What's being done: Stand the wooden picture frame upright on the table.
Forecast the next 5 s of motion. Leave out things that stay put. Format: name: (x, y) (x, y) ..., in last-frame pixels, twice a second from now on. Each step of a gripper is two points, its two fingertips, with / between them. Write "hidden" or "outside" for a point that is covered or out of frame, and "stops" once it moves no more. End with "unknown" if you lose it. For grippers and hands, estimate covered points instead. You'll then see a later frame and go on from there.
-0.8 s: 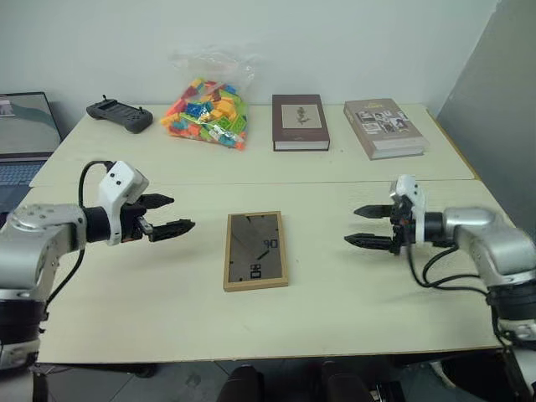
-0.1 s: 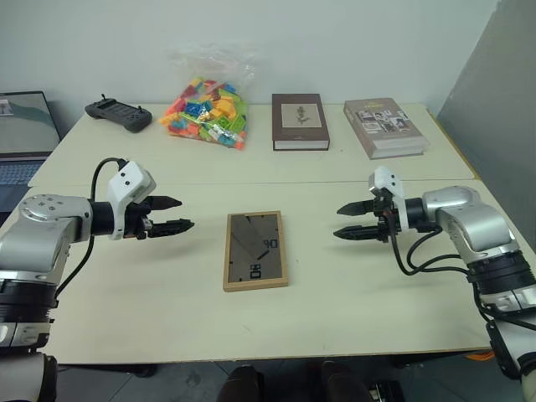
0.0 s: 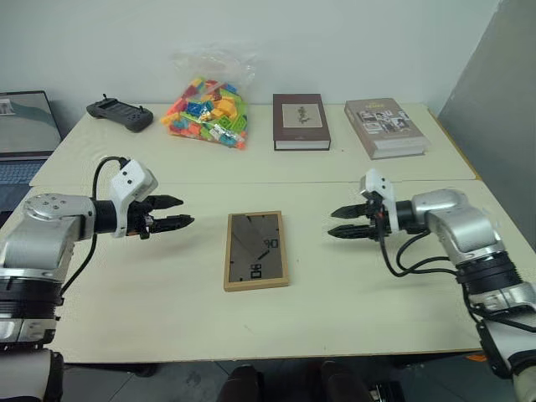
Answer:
wooden picture frame: (255, 250) (255, 250) (255, 250) (251, 250) (249, 244) (252, 237) (263, 210) (277, 176) (275, 179) (276, 188) (283, 196)
left gripper: (183, 202)/(194, 219) (218, 232)/(219, 234) (218, 261)/(221, 261) (225, 271)/(229, 268) (242, 266)/(246, 262) (247, 257)/(251, 254) (258, 234)/(262, 231) (272, 207)/(276, 202) (272, 206)/(275, 201) (271, 212)/(276, 207) (271, 218)/(276, 213)
right gripper: (331, 214)/(327, 232) (302, 245)/(302, 247) (293, 253)/(293, 255) (283, 253)/(283, 255) (277, 252)/(277, 254) (293, 229)/(293, 231) (288, 192)/(281, 202) (273, 151)/(256, 173) (324, 146)/(308, 176) (333, 146)/(319, 180) (303, 161)/(301, 193)

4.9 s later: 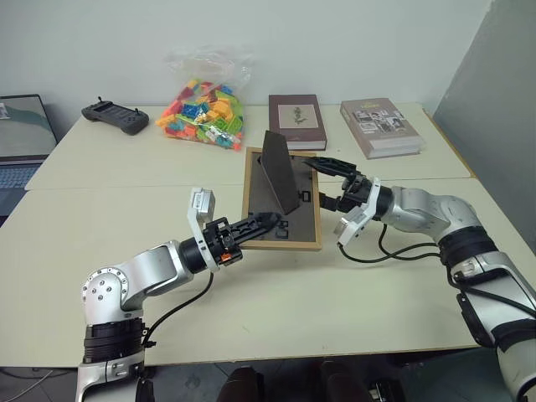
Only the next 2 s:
wooden picture frame: (281, 199) (291, 186) (301, 174) (287, 182) (286, 192)
left gripper: (276, 222)/(281, 217) (250, 203)/(255, 196) (224, 183)/(229, 174) (224, 208)/(254, 221) (228, 211)/(259, 228)
right gripper: (302, 161)/(300, 194) (307, 161)/(305, 186) (312, 161)/(310, 178) (294, 195)/(290, 199) (296, 201)/(287, 213)

